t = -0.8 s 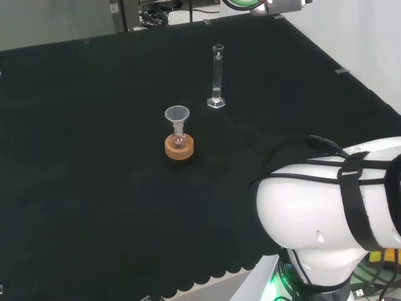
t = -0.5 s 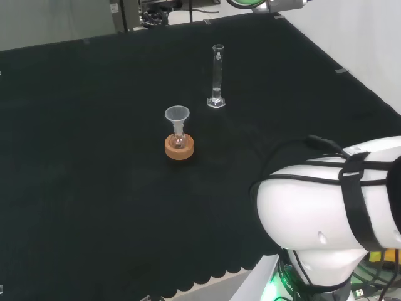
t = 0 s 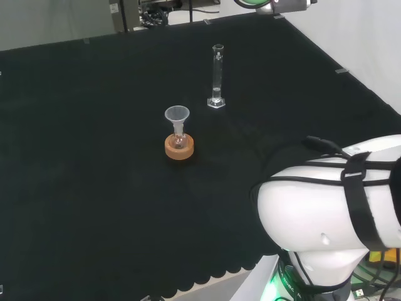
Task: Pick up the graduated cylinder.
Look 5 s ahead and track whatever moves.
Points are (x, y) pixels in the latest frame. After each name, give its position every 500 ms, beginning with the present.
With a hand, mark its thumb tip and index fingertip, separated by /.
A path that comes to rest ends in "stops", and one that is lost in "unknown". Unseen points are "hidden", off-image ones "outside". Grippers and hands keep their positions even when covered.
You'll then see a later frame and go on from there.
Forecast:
five-fingered robot hand: outside outside (206, 14)/(219, 3) (208, 20)/(220, 6) (226, 6)/(237, 1) outside (222, 33)/(227, 15) (226, 38)/(232, 20) (226, 53)/(229, 33) (221, 62)/(221, 43) (217, 67)/(215, 49)

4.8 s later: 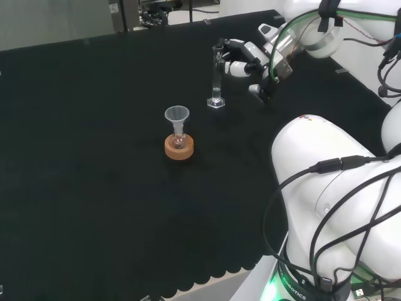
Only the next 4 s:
glass graduated cylinder: (217, 77) (217, 77) (217, 77) (217, 77) (217, 77) (217, 77) (218, 78) (224, 74) (229, 70)
five-fingered robot hand: (219, 65)/(217, 46) (215, 71)/(213, 52) (211, 77)/(210, 57) (209, 80)/(209, 61) (212, 78)/(210, 63) (211, 78)/(209, 64) (211, 77)/(211, 66) (217, 73)/(216, 63) (221, 70)/(220, 61)

